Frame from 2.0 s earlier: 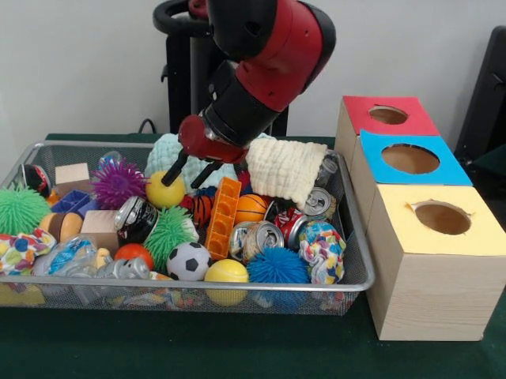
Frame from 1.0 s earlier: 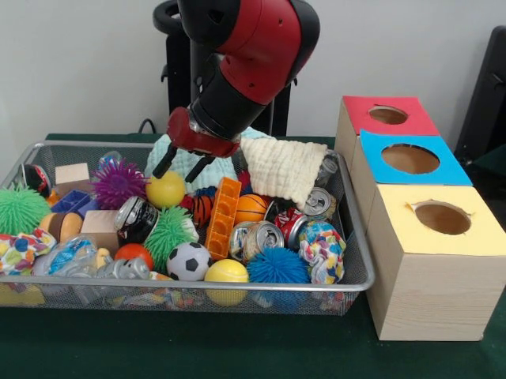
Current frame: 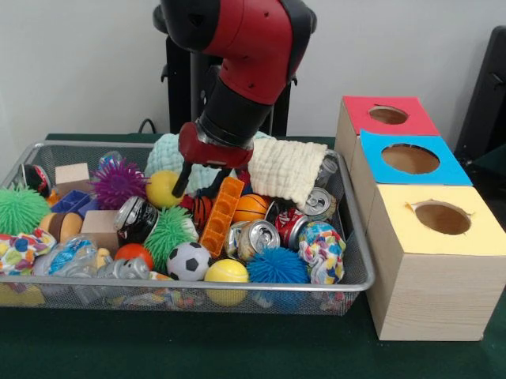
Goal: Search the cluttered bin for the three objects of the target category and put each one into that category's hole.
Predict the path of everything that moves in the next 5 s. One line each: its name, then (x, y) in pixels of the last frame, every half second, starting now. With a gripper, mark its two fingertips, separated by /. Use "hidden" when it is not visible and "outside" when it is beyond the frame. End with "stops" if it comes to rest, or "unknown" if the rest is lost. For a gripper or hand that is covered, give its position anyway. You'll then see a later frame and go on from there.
gripper: (201, 198)/(178, 197) (194, 156)/(173, 159) (209, 159)/(190, 166) (218, 178)/(201, 187) (231, 190)/(217, 199) (233, 190)/(222, 199) (228, 188)/(217, 196) (214, 191)/(202, 199) (204, 214)/(192, 220) (212, 243)/(198, 249) (217, 243)/(200, 249)

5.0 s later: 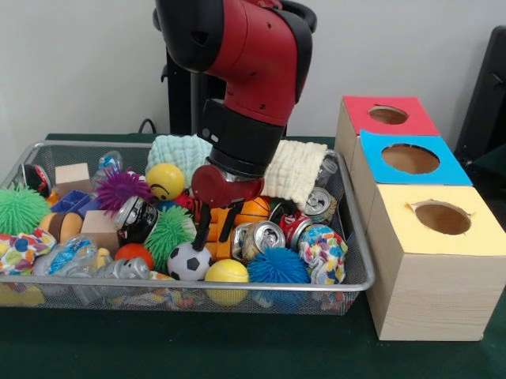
long orange toy brick: (221, 223) (221, 223) (219, 222) (219, 221) (219, 221) (229, 216) (234, 221) (243, 222) (247, 219) (241, 218) (241, 217)
yellow tennis ball: (226, 282) (226, 282) (226, 282) (226, 282) (226, 282) (226, 282) (232, 279) (238, 273) (234, 276) (228, 282) (228, 282)
small orange basketball: (252, 213) (253, 213) (251, 213) (251, 213) (251, 213) (260, 210) (260, 213) (261, 211) (264, 207) stops
crushed silver can: (258, 242) (259, 242) (258, 241) (258, 241) (258, 241) (260, 241) (265, 234) (274, 224) (273, 228) (266, 229) (266, 229)
striped toy tiger: (202, 211) (202, 211) (202, 211) (202, 211) (202, 211) (206, 209) (208, 215) (211, 217) (212, 211) stops
gripper: (218, 243)/(201, 249) (217, 235)/(199, 241) (198, 209)/(177, 212) (191, 204)/(168, 208) (201, 214)/(179, 219) (202, 225)/(179, 231) (209, 248)/(185, 253) (221, 242)/(197, 248) (214, 229)/(189, 234) (211, 220)/(186, 225) (211, 221)/(186, 226)

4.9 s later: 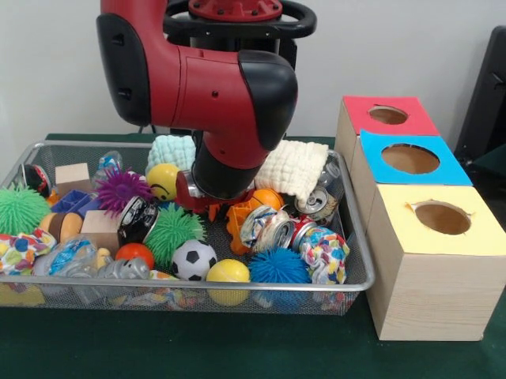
long orange toy brick: (241, 217) (241, 216) (230, 212) (232, 215) (230, 219) (223, 211) (217, 200) (215, 188) (215, 177) (218, 189) (218, 198)
small soccer ball: (194, 261) (195, 260) (194, 260) (194, 261) (196, 267) (199, 271) (200, 272) (202, 268) (203, 264) stops
yellow tennis ball: (228, 282) (227, 282) (227, 282) (229, 280) (239, 272) (246, 268) (246, 268) (243, 270) stops
green spiky ball: (176, 235) (176, 232) (179, 230) (178, 233) (175, 248) (176, 253) (181, 250) (182, 245) stops
small orange basketball: (266, 206) (266, 206) (259, 213) (261, 214) (260, 214) (257, 213) (257, 209) (260, 201) (263, 194) (263, 199) (264, 204)
crushed silver can: (266, 229) (266, 229) (254, 240) (256, 241) (258, 240) (263, 239) (263, 238) (259, 236) (256, 235) (254, 235) (252, 238)
gripper: (211, 220)/(186, 225) (212, 213)/(187, 218) (212, 193)/(187, 198) (211, 214)/(186, 219) (206, 261)/(180, 266) (221, 263)/(195, 268) (224, 250)/(198, 255) (223, 213)/(198, 217) (223, 199)/(198, 203) (222, 215)/(197, 219) (223, 231)/(198, 236)

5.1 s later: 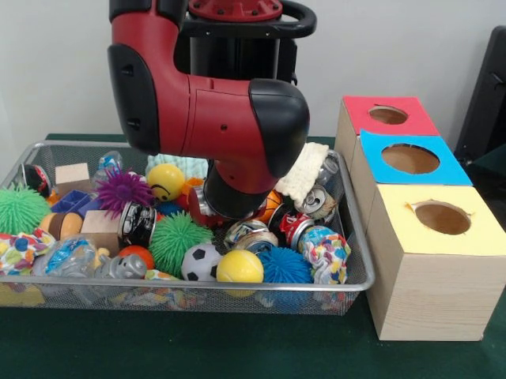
long orange toy brick: (217, 199) (221, 190) (221, 186) (221, 187) (222, 189) (222, 189) (222, 189) (222, 189) (222, 190) (223, 197) (222, 198)
gripper: (223, 231)/(199, 236) (222, 221)/(198, 226) (222, 213)/(197, 217) (222, 217)/(197, 221) (223, 223)/(198, 227) (222, 222)/(197, 226) (218, 221)/(198, 224) (209, 223)/(209, 223) (208, 224)/(208, 224) (209, 227)/(209, 227) (204, 218)/(204, 218)

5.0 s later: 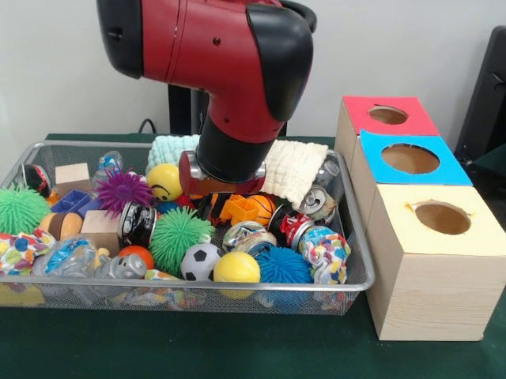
long orange toy brick: (222, 198) (222, 198) (222, 198) (221, 200) (210, 215) (204, 230) (204, 231) (204, 230) (206, 226) (208, 223) (211, 220)
gripper: (204, 218)/(204, 218) (203, 227)/(203, 227) (203, 230)/(203, 230) (208, 182)/(208, 182) (214, 206)/(214, 206) (207, 228)/(207, 228) (206, 228)/(206, 228) (208, 227)/(208, 227) (214, 226)/(204, 227) (228, 230)/(203, 233) (229, 229)/(204, 232)

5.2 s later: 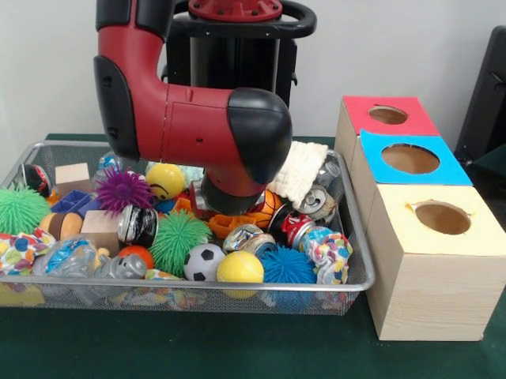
long orange toy brick: (212, 219) (215, 217) (215, 220) (209, 222) (195, 211) (175, 212) (167, 227) stops
small orange basketball: (263, 207) (259, 210) (253, 215) (251, 217) stops
light blue cloth: (198, 171) (198, 171) (198, 170) (198, 165) (198, 160) stops
gripper: (229, 220)/(204, 224) (220, 216)/(215, 217) (216, 223)/(215, 223) (209, 223)/(209, 223) (190, 202)/(190, 202) (141, 162)/(141, 162) (110, 171)/(110, 171) (102, 190)/(102, 190) (103, 199)/(103, 199) (115, 151)/(115, 151) (116, 124)/(116, 124)

